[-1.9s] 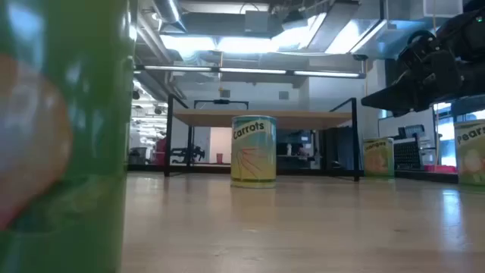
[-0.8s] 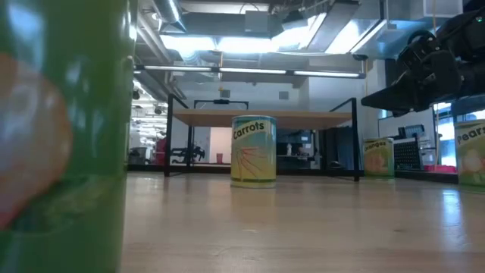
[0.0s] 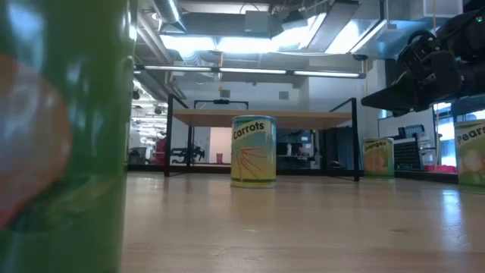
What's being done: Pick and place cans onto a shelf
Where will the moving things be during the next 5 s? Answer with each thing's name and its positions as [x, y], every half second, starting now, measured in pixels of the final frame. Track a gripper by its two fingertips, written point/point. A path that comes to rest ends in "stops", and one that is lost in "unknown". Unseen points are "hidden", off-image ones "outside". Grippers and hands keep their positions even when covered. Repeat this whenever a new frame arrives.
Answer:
robot's left gripper: [135, 86]/[135, 85] [135, 86]/[135, 85] [136, 59]/[136, 59] [136, 42]/[136, 42] [134, 26]/[135, 24] [119, 40]/[124, 36] [106, 69]/[112, 68] [106, 89]/[112, 89] [108, 109]/[114, 109] [113, 123]/[119, 124] [118, 127]/[124, 127]
robot's right gripper: [361, 102]/[360, 103] [359, 92]/[358, 93] [354, 74]/[354, 75] [362, 36]/[361, 37] [363, 24]/[362, 26] [359, 28]/[359, 30] stops

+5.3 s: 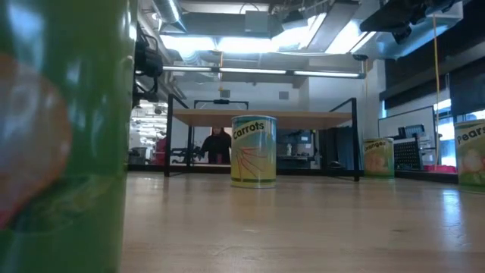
robot's left gripper: [118, 127]/[124, 127] [116, 127]/[122, 128] [111, 132]/[118, 133] [112, 133]/[118, 134] [113, 131]/[119, 132] [112, 135]/[118, 136] [109, 139]/[114, 140] [109, 138]/[109, 138] [107, 126]/[107, 126] [113, 125]/[113, 125] [117, 89]/[117, 89]
robot's right gripper: [360, 28]/[359, 29] [359, 26]/[358, 28] [359, 26]/[358, 28] [358, 26]/[358, 27] [358, 26]/[358, 28] [358, 26]/[358, 28] [358, 26]/[358, 28] [358, 26]/[358, 28] [358, 26]/[358, 28] [359, 24]/[358, 25] [361, 18]/[360, 20]

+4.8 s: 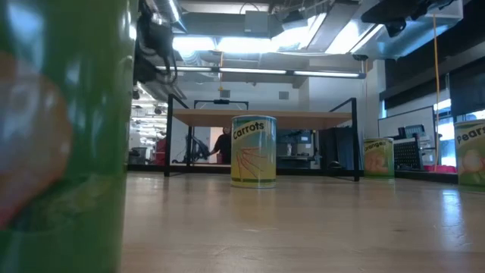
pineapple can: hidden [126, 72] [176, 49] [187, 64] [199, 80] [201, 93] stops
robot's left gripper: [117, 109]/[117, 109] [130, 47]/[130, 47] [177, 29]/[177, 29] [205, 55]/[205, 55] [206, 70]/[206, 70] [203, 75]/[203, 75] [203, 76]/[203, 76] [203, 76]/[204, 76] [201, 70]/[202, 70] [205, 49]/[206, 47] [194, 68]/[194, 68]

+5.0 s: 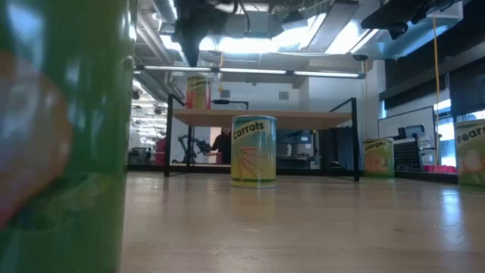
robot's left gripper: [194, 68]/[194, 68] [190, 83]/[190, 83] [194, 85]/[194, 85] [195, 81]/[195, 81] [200, 85]/[200, 85] [201, 86]/[201, 86] [202, 65]/[202, 65] [171, 12]/[171, 12] [138, 1]/[138, 1] stops
robot's right gripper: [361, 25]/[360, 26] [361, 25]/[360, 26] [361, 25]/[360, 26] [361, 25]/[360, 26] [361, 25]/[360, 27] [361, 26]/[360, 27] [362, 25]/[361, 26] [378, 24]/[377, 25] [405, 19]/[404, 21] [404, 23]/[404, 26] [396, 59]/[397, 60]

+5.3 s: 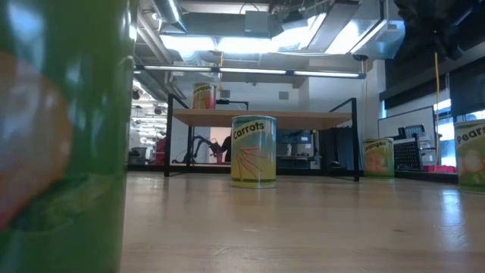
robot's left gripper: [139, 5]/[139, 5] [137, 4]/[137, 4] [137, 3]/[137, 3] [137, 3]/[137, 3] [138, 3]/[138, 3] [141, 0]/[141, 0] [142, 1]/[142, 1] outside stops
robot's right gripper: [391, 66]/[392, 67] [392, 74]/[397, 78] [380, 84]/[387, 87] [380, 119]/[387, 120] [375, 136]/[380, 136] [376, 138]/[380, 139] [380, 138]/[384, 139] [374, 127]/[377, 128] [386, 126]/[385, 127] [380, 137]/[380, 138] [381, 142]/[380, 143]

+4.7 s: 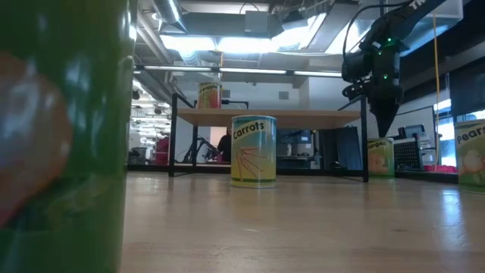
oranges can: [379, 158] [378, 158] [378, 157] [384, 143] [387, 111] [365, 78] [328, 74] [311, 87] [308, 90] stops
robot's left gripper: outside outside outside outside outside outside outside outside outside outside [144, 10]/[144, 10]
robot's right gripper: [382, 137]/[382, 138] [379, 144]/[379, 144] [377, 144]/[377, 144] [383, 128]/[383, 128] [391, 92]/[391, 92] [369, 53]/[369, 53] [327, 50]/[327, 50] [315, 71]/[315, 71] [309, 71]/[308, 71] [301, 43]/[300, 43] [316, 17]/[316, 17]

